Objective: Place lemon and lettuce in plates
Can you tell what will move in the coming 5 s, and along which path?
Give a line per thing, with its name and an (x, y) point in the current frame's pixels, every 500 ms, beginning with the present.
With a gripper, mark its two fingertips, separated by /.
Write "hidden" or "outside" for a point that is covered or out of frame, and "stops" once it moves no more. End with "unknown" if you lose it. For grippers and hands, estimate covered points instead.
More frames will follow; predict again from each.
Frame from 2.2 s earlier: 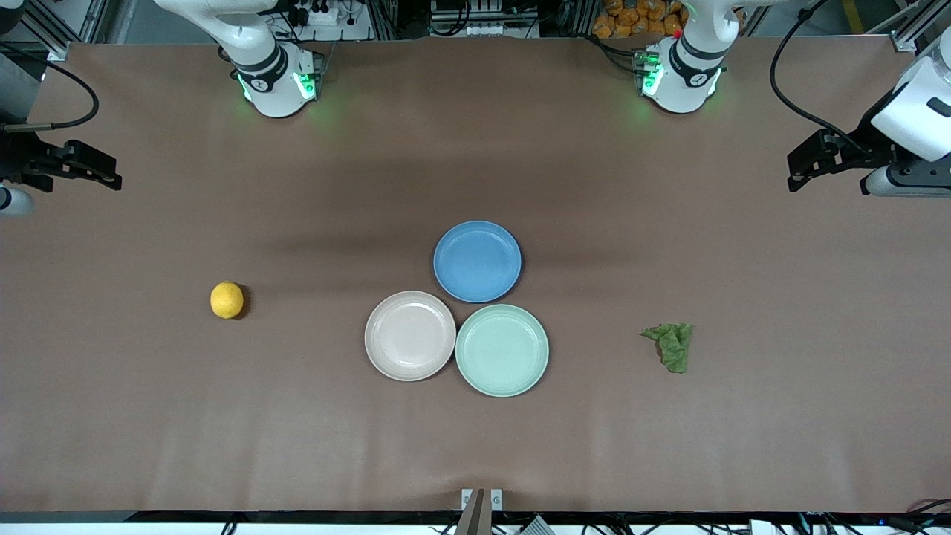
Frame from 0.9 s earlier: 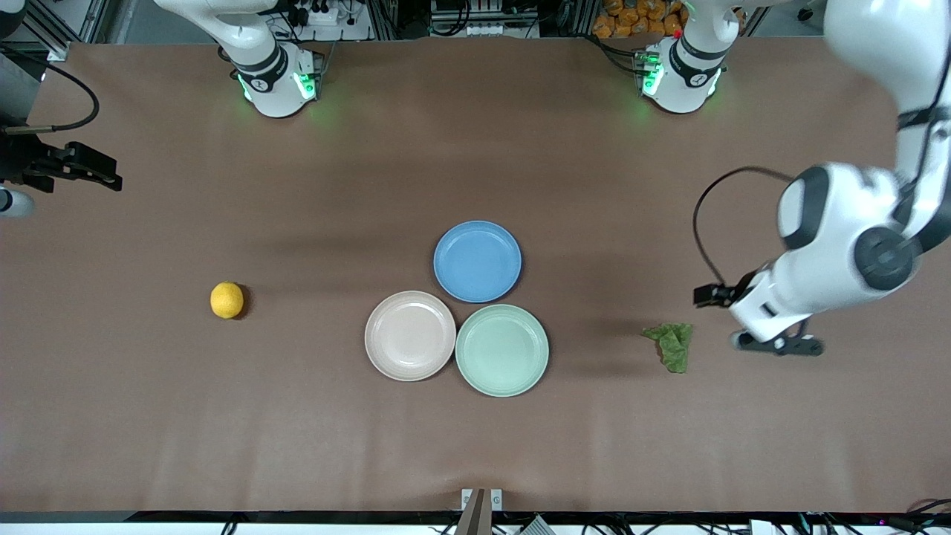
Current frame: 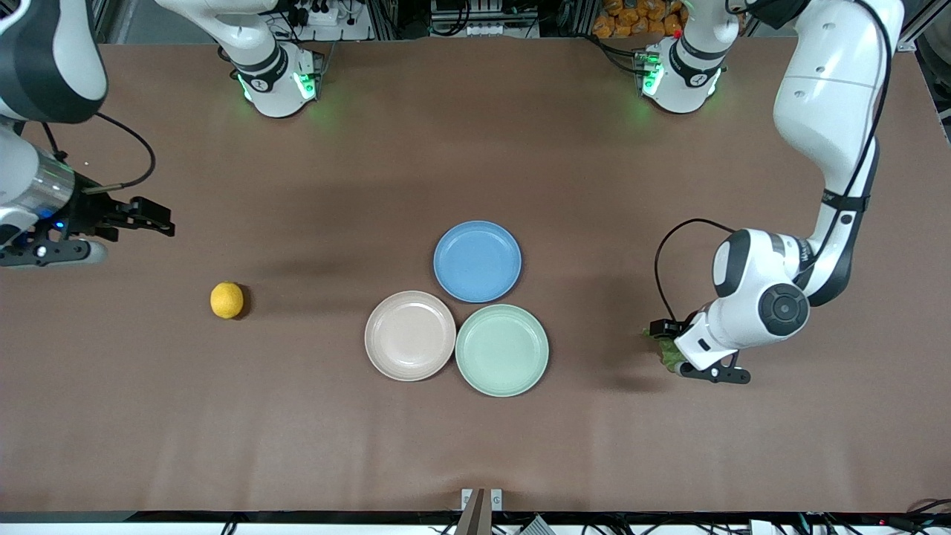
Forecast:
green lettuce leaf: (672, 345) (672, 345) (673, 347) (669, 350) (646, 351) (589, 345) (534, 348) (503, 344) stops
robot's left gripper: (657, 335)/(697, 340) (660, 339)/(696, 345) (664, 343)/(679, 346) (676, 354)/(678, 354) (647, 352)/(649, 353) (588, 341)/(590, 341) (531, 346)/(533, 347) (502, 337)/(509, 339) (499, 348)/(534, 354) (561, 347)/(607, 349) (680, 298)/(735, 293)
robot's right gripper: (118, 236)/(170, 231) (157, 258)/(203, 254) (177, 278)/(220, 275) (193, 299)/(232, 297) (200, 303)/(238, 301) (209, 306)/(246, 304) (214, 307)/(250, 303) (211, 306)/(247, 302) stops

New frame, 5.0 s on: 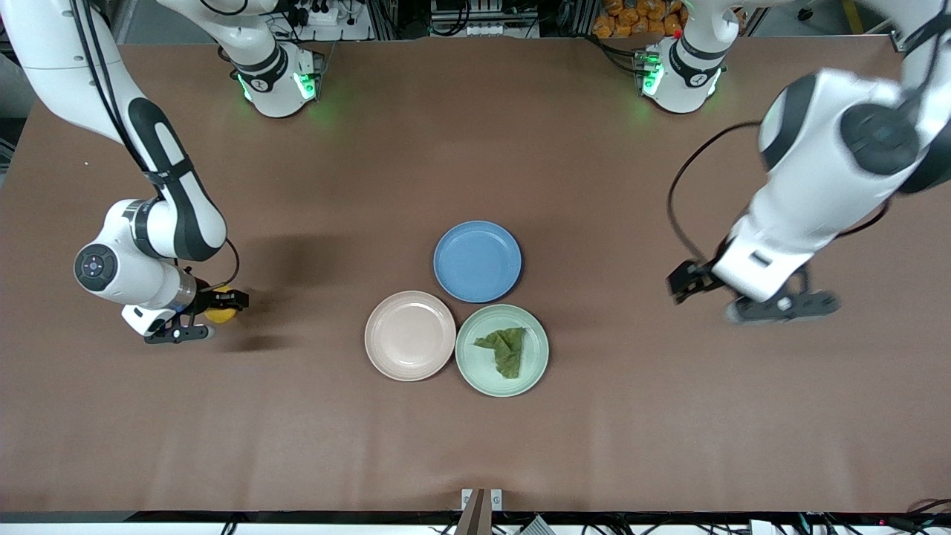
yellow lemon: (221, 305) (253, 306) (302, 308) (350, 310) (397, 312) (404, 315) (411, 319) stops
robot's left gripper: (677, 300)/(731, 296) (736, 238)/(799, 232) (753, 193)/(816, 185) (757, 184)/(819, 177) (802, 187)/(868, 182) (802, 192)/(868, 188) (802, 193)/(868, 188) (793, 189)/(859, 186) (810, 183)/(875, 178) (800, 189)/(865, 185) (796, 194)/(858, 190)
robot's right gripper: (217, 309)/(241, 307) (248, 311)/(273, 310) (293, 316)/(318, 313) (361, 314)/(384, 310) (395, 320)/(417, 316) (398, 322)/(422, 318) (392, 325)/(426, 319) (387, 328)/(421, 323) (360, 326)/(395, 322) (292, 324)/(331, 319) (217, 315)/(257, 306)

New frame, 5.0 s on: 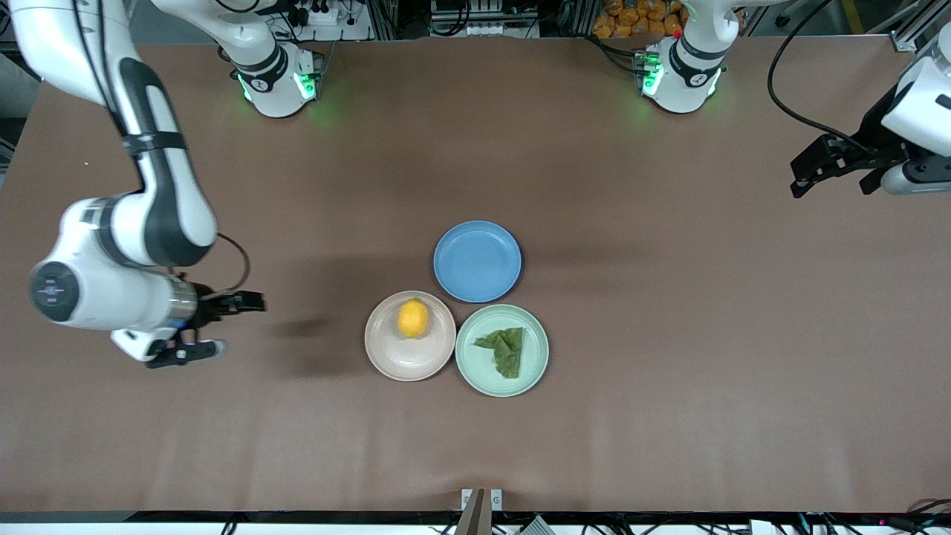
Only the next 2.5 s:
robot's right gripper: (220, 315)/(261, 306) (160, 308)/(204, 299) (122, 283)/(170, 277) (95, 242)/(147, 239) (66, 205)/(123, 202) (80, 201)/(138, 200)

